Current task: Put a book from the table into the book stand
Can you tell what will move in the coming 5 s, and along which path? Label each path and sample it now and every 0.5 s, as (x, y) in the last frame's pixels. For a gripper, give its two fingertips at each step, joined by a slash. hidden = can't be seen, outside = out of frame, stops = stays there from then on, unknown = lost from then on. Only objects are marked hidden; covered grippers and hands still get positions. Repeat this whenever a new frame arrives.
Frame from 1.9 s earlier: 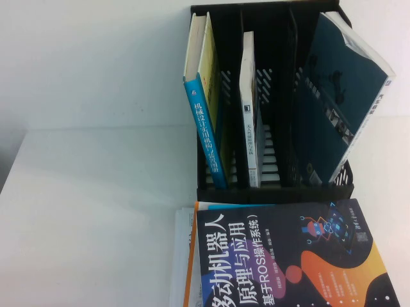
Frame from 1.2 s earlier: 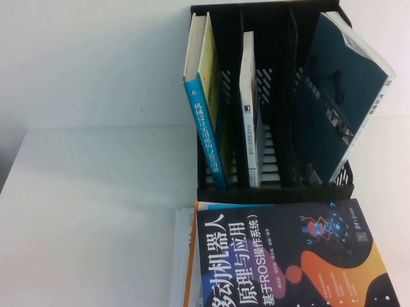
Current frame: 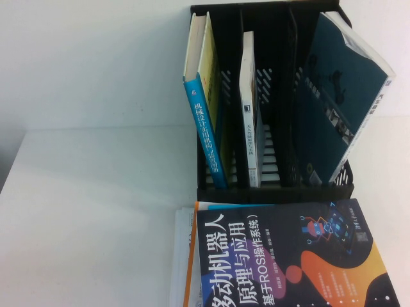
dark ROS robotics textbook: (290, 262) (290, 262) (290, 262) (290, 262) (290, 262) (276, 262) (255, 262) (237, 263) (236, 263) (229, 262) (225, 261)
robot's left gripper: outside outside outside (99, 296)/(99, 296) (117, 267)/(117, 267) (116, 253)/(116, 253) (111, 240)/(111, 240) (165, 239)/(177, 223) (134, 251)/(149, 226) (128, 269)/(147, 245) (140, 273)/(154, 245)
robot's right gripper: outside outside outside (378, 268)/(378, 268) (389, 237)/(389, 237) (380, 269)/(380, 269) (347, 267)/(347, 267) (328, 270)/(328, 270) (327, 272)/(327, 272) (314, 259)/(314, 259) (321, 263)/(321, 263)

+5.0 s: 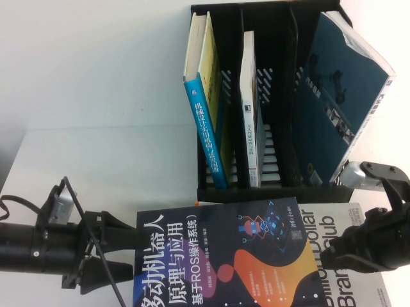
dark ROS robotics textbook: (225, 261) (225, 261) (226, 260) (229, 257) (217, 241) (247, 188) (264, 79) (247, 51) (272, 107) (258, 98) (251, 83)
robot's left gripper: (140, 273)/(154, 245) (167, 284)/(182, 256) (176, 276)/(183, 263) (180, 268)/(182, 263) (171, 237)/(174, 232) (197, 185)/(202, 180) (214, 39)/(221, 32) (222, 21)/(229, 14) (264, 78)/(272, 74) (253, 69)/(262, 66) (234, 42)/(243, 38)
robot's right gripper: (321, 263)/(321, 263) (317, 257)/(317, 257) (315, 259)/(315, 259) (322, 264)/(322, 264) (384, 242)/(384, 242) (409, 262)/(409, 262) outside outside outside outside outside

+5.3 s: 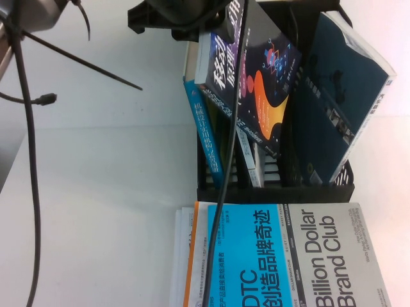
dark ROS robotics textbook: (247, 74) (248, 85) (249, 96) (252, 105) (255, 113) (258, 125) (258, 125) (256, 123) (262, 109) (265, 101) (264, 101)
robot's left gripper: (234, 39)/(244, 36) (234, 14)/(243, 9) (239, 45)/(248, 41) (255, 82)/(263, 81) (254, 59)/(283, 54) (234, 27)/(238, 26) outside outside outside outside outside
robot's right gripper: outside outside outside outside outside (407, 244)/(407, 244) (313, 192)/(313, 192) (242, 213)/(242, 213) (241, 141)/(241, 141) (259, 91)/(259, 91) (324, 125)/(324, 125)

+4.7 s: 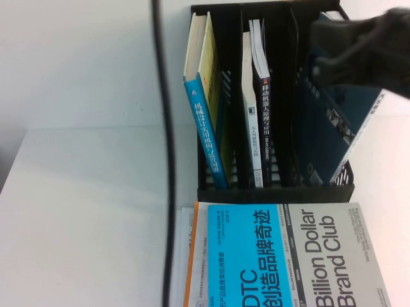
robot's left gripper: outside outside outside (56, 204)/(57, 204) (66, 216)/(66, 216) (66, 218)/(66, 218) outside outside outside stops
robot's right gripper: (311, 33)/(311, 33) (293, 289)/(293, 289) outside outside outside outside outside outside outside outside outside

